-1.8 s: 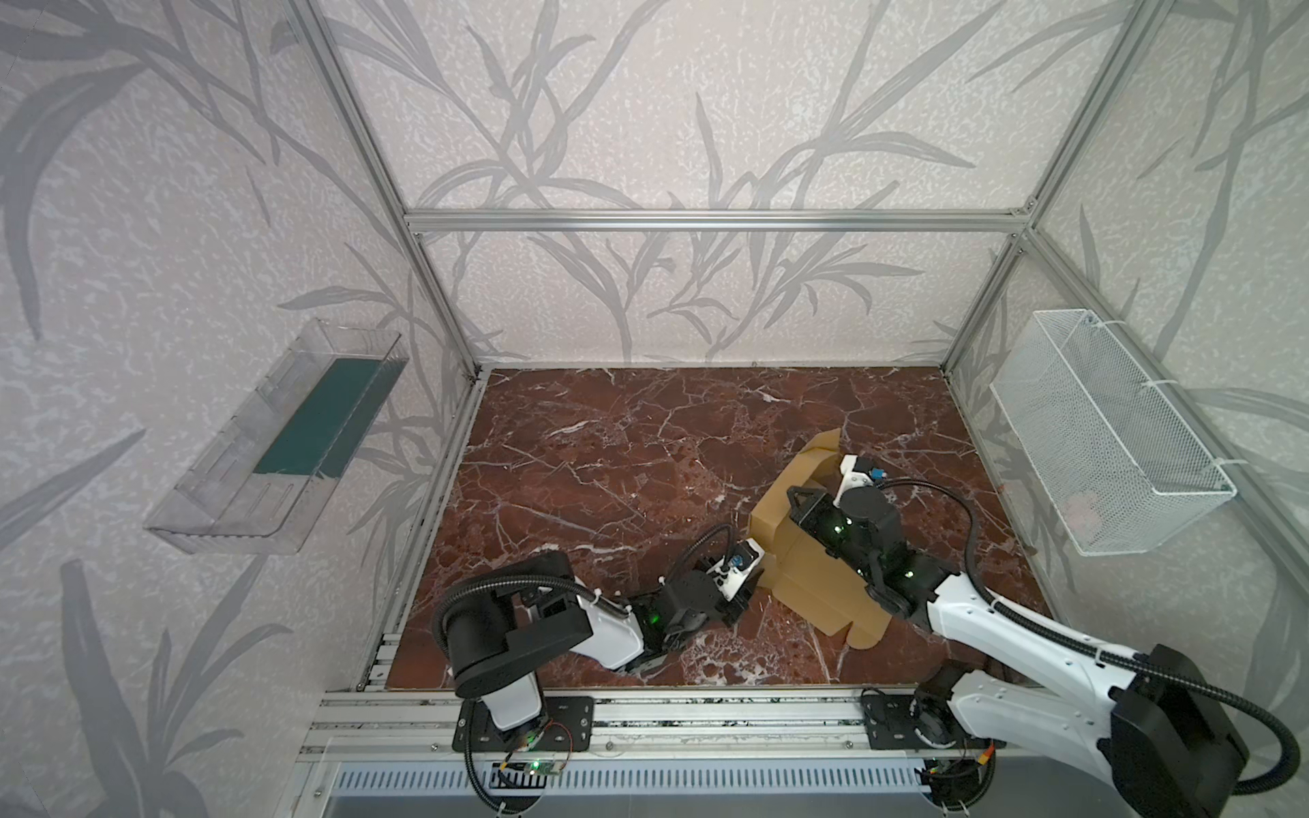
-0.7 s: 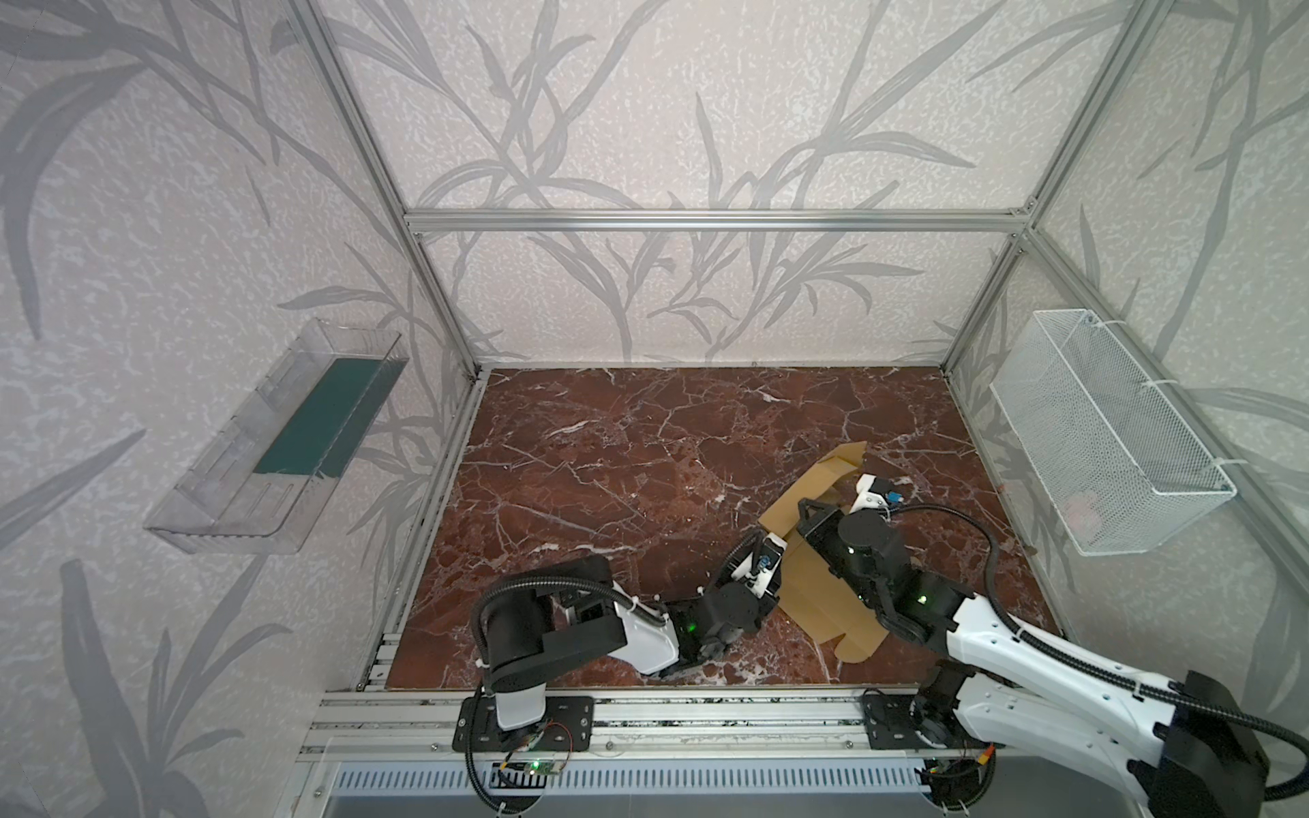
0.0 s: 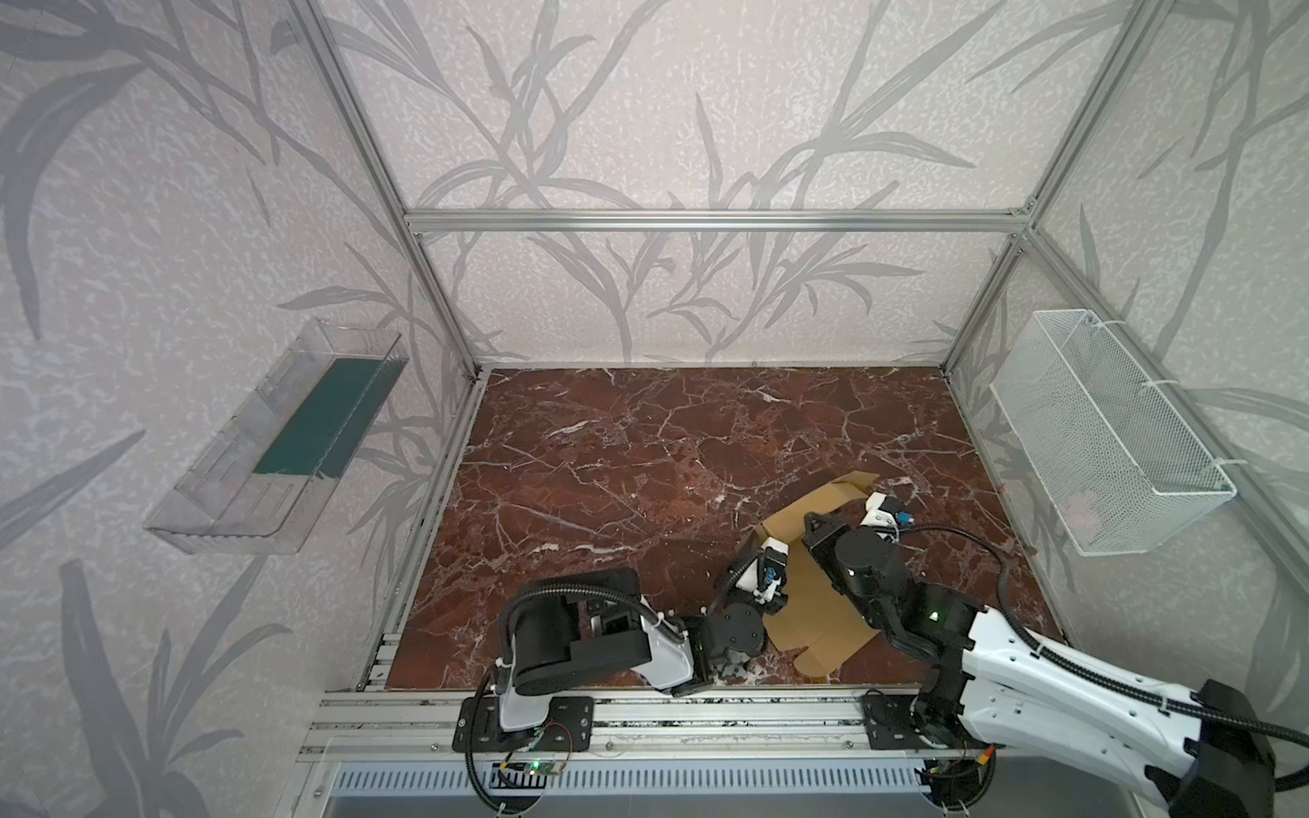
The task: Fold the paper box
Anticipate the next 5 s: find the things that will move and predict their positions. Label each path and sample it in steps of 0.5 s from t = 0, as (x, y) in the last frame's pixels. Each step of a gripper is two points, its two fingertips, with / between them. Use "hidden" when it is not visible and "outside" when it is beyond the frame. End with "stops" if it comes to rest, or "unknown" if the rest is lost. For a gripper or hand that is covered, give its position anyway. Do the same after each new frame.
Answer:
brown cardboard box: (826, 575) (826, 579) (810, 591) (790, 598) (751, 594) (724, 605) (713, 605) (712, 611) stops
robot's left gripper: (754, 530)/(776, 540) (755, 530)/(774, 537) (752, 530)/(761, 532) (740, 523)/(742, 523) (701, 514)/(702, 514) (677, 517)/(678, 517) (667, 525)/(668, 526) (667, 527)/(668, 527) (669, 533)/(670, 534) stops
robot's right gripper: (807, 517)/(808, 518) (808, 519)/(809, 520) (804, 522)/(805, 523) (794, 530)/(804, 540) (800, 515)/(827, 526) (786, 534)/(818, 532) (767, 543)/(797, 541) (746, 540)/(773, 542) (743, 532)/(763, 537) stops

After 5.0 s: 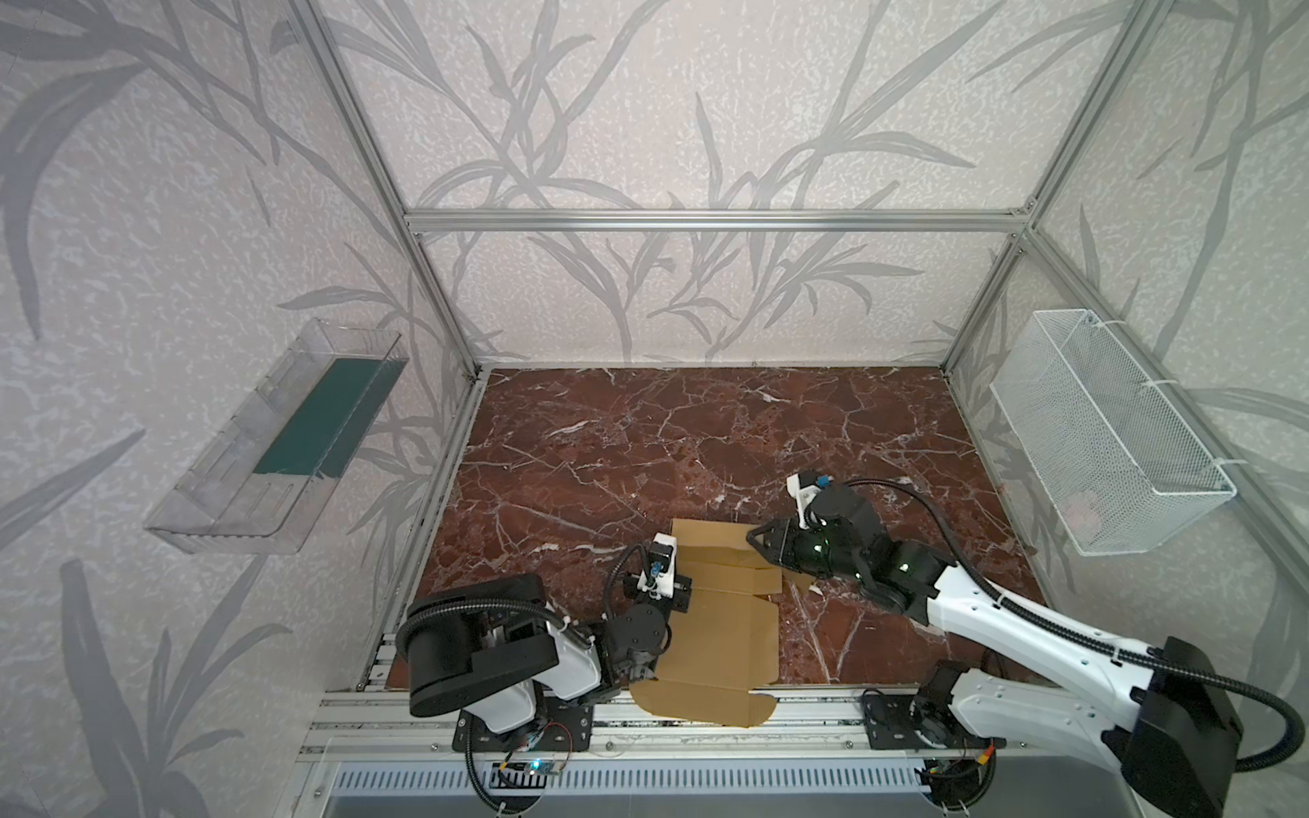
robot's right gripper: (747, 537)/(756, 540) (774, 547)/(787, 552) (785, 596)/(801, 603) (778, 592)/(794, 598) (765, 585)/(780, 589) (752, 583)/(766, 585) (781, 569)/(793, 568) (827, 538)/(848, 541) (799, 554)/(820, 558) (789, 567)/(808, 570) (777, 562)/(797, 557)

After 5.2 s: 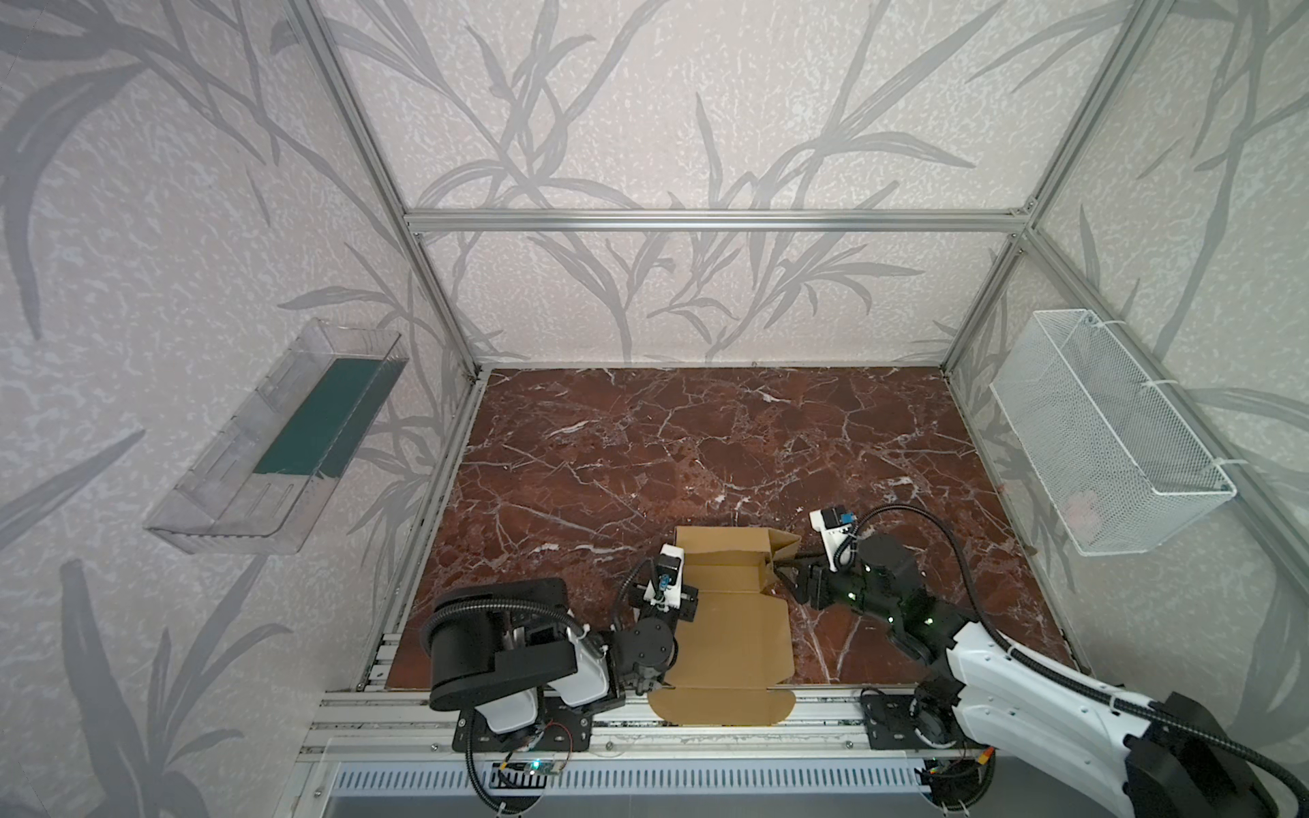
brown cardboard box: (726, 622) (724, 622) (723, 622) (721, 623) (720, 624) (717, 626) (713, 628) (710, 625) (699, 613) (689, 601) (691, 600)
robot's left gripper: (678, 547)/(679, 547) (678, 546)/(679, 547) (675, 545)/(676, 546) (673, 547)/(674, 547) (673, 549)/(675, 550) (674, 551)/(675, 551) (674, 551)/(675, 551) (675, 547)/(676, 548) (659, 519)/(660, 519) (631, 519)/(632, 519) (628, 516)/(629, 516)
robot's right gripper: (771, 566)/(792, 558) (773, 571)/(795, 559) (794, 566)/(818, 556) (811, 530)/(843, 529) (795, 544)/(825, 546) (788, 561)/(814, 559) (781, 567)/(804, 564) (787, 595)/(810, 588) (789, 602)/(810, 594) (784, 609)/(794, 594) (762, 635)/(769, 621)

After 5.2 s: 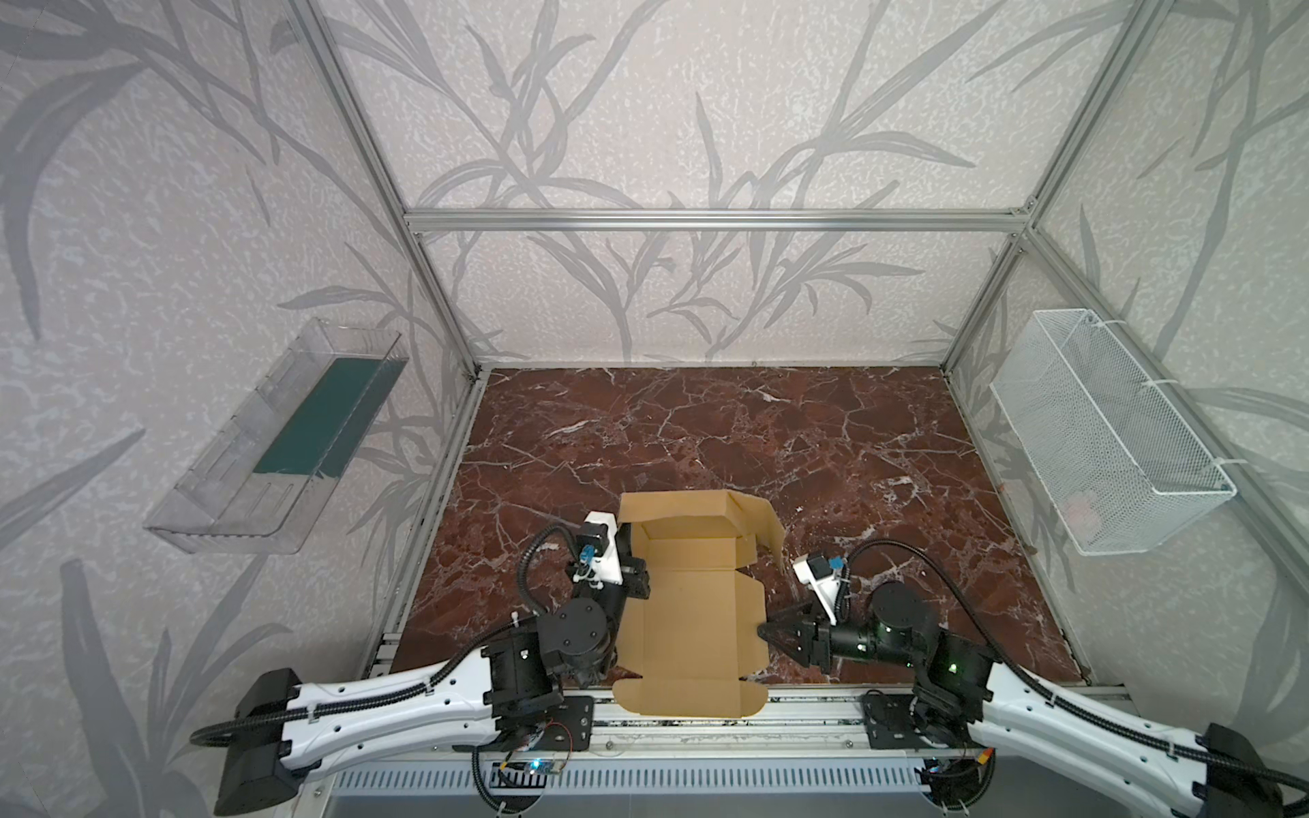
brown cardboard box: (691, 599) (697, 591) (700, 591) (697, 592) (692, 593) (714, 601) (694, 597) (681, 608) (673, 617) stops
robot's left gripper: (628, 516)/(629, 517) (626, 511)/(627, 511) (632, 508)/(633, 508) (633, 504)/(634, 504) (634, 498)/(635, 498) (642, 503)/(643, 503) (638, 502)/(639, 502) (643, 496)/(644, 496) (656, 501)/(657, 501) stops
robot's right gripper: (758, 633)/(763, 622) (760, 626)/(762, 622) (763, 622)/(763, 621) (759, 622)/(758, 621) (753, 624)/(752, 622) (754, 627)/(752, 620) (793, 621)/(796, 599) (792, 593)/(811, 576) (780, 578)/(796, 560) (761, 591)/(772, 570) (750, 592)/(760, 571)

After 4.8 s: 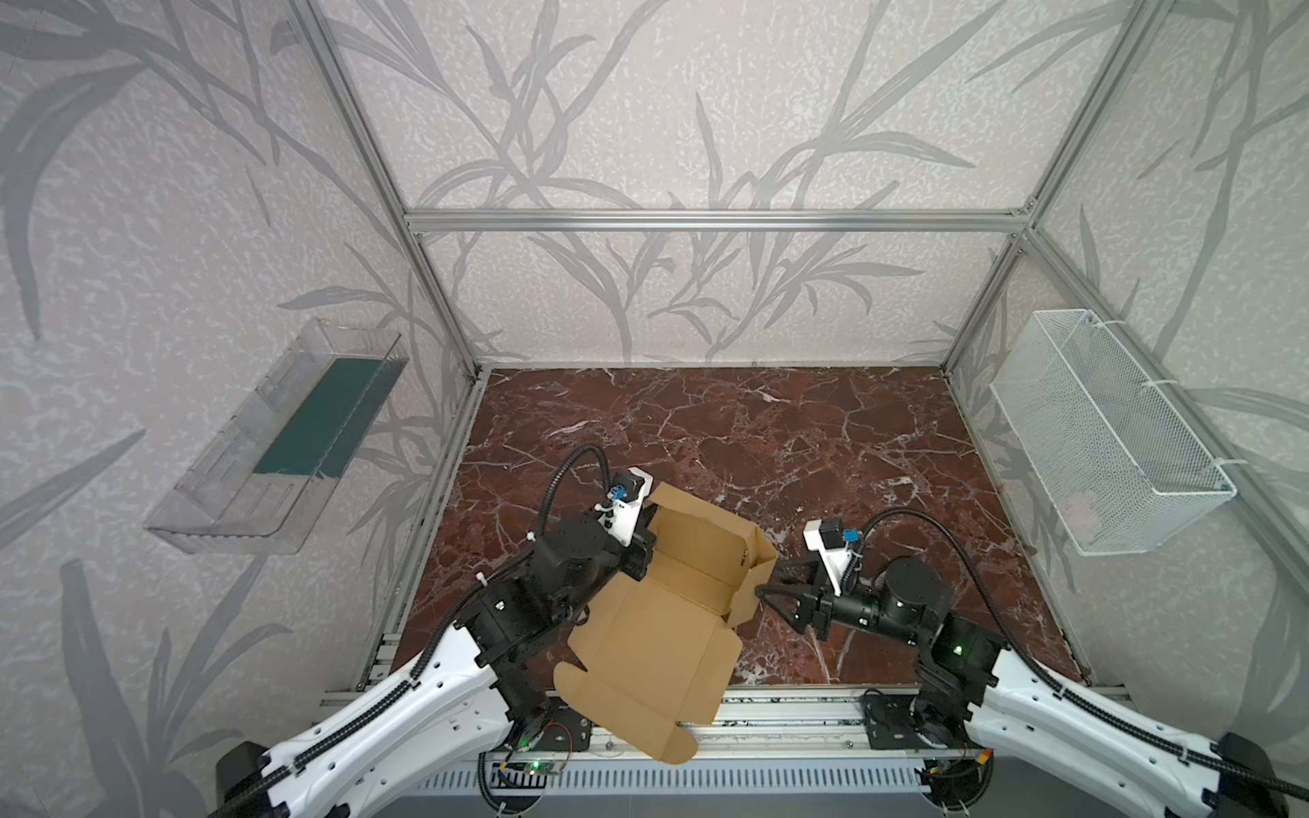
brown cardboard box: (669, 618) (673, 613) (700, 622) (689, 622) (684, 626) (683, 628) (686, 626) (689, 624) (699, 621) (705, 620) (712, 620)
robot's left gripper: (656, 506)/(657, 506) (652, 505)/(653, 506) (668, 518)/(669, 518) (651, 528)/(652, 528) (646, 536)/(647, 536) (642, 540)/(643, 541) (642, 541)/(643, 541) (647, 541)/(648, 542) (650, 545)/(651, 545) stops
robot's right gripper: (756, 590)/(766, 569) (751, 586)/(763, 565) (753, 585)/(766, 565) (754, 578)/(771, 562) (742, 580)/(759, 564) (733, 582)/(750, 564) (727, 590)/(743, 571) (726, 586)/(743, 569) (732, 570)/(746, 560) (733, 566)/(746, 558) (730, 557)/(741, 550)

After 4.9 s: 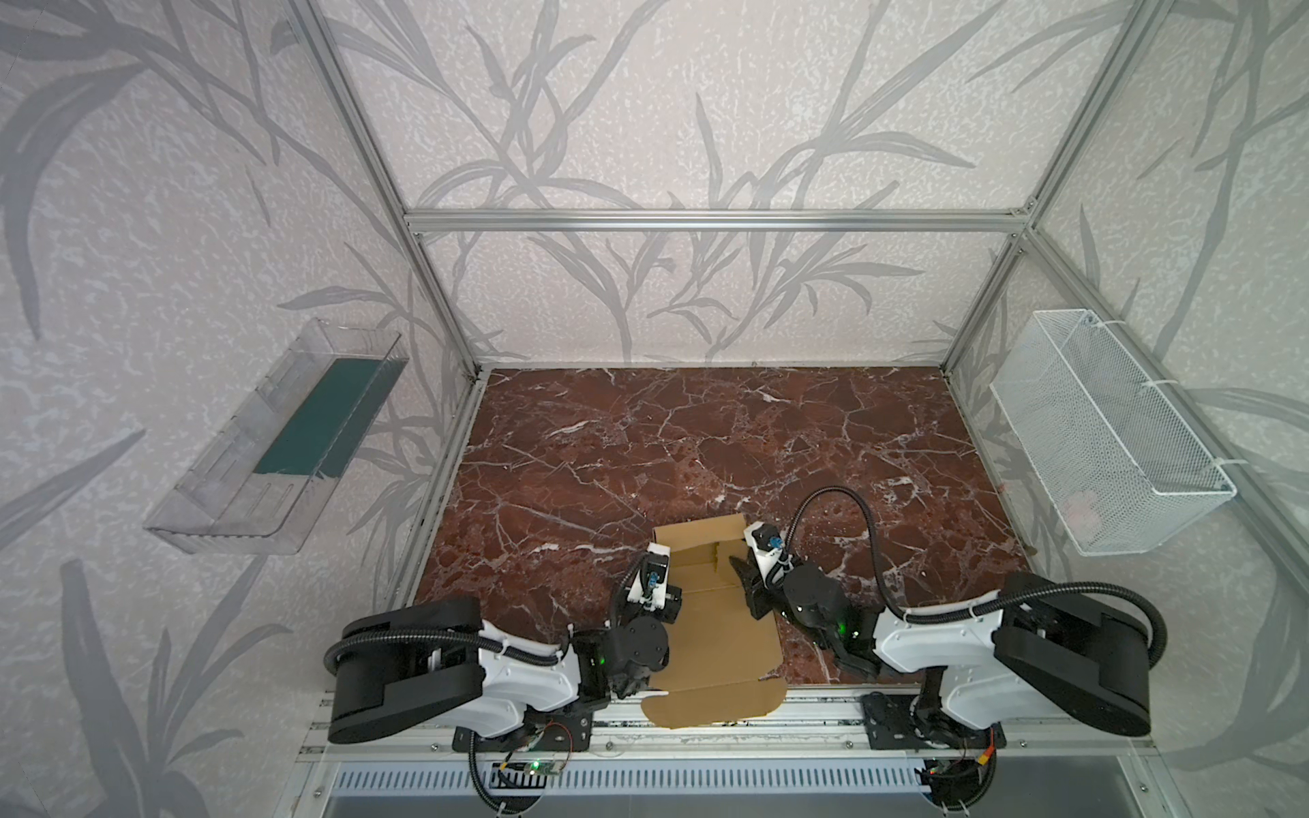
brown cardboard box: (710, 620) (722, 620) (734, 620) (734, 620) (731, 621) (732, 625) (738, 628) (753, 628) (744, 611) (749, 615) (753, 619)
robot's left gripper: (659, 549)/(660, 549) (669, 549)/(670, 550) (681, 550)/(682, 550) (684, 550)/(685, 550) (685, 550)/(686, 550) (676, 552)/(697, 558) (669, 551)/(702, 561) (693, 566)/(730, 593) (684, 580)/(719, 618) (620, 564)/(658, 588) (625, 561)/(666, 585)
robot's right gripper: (729, 560)/(741, 551) (746, 542)/(752, 539) (759, 541)/(762, 540) (761, 542)/(763, 541) (754, 552)/(763, 549) (759, 551)/(762, 550) (764, 552)/(766, 551) (770, 545)/(773, 545) (777, 537)/(780, 536) (776, 537)/(779, 536) (789, 536)/(791, 535)

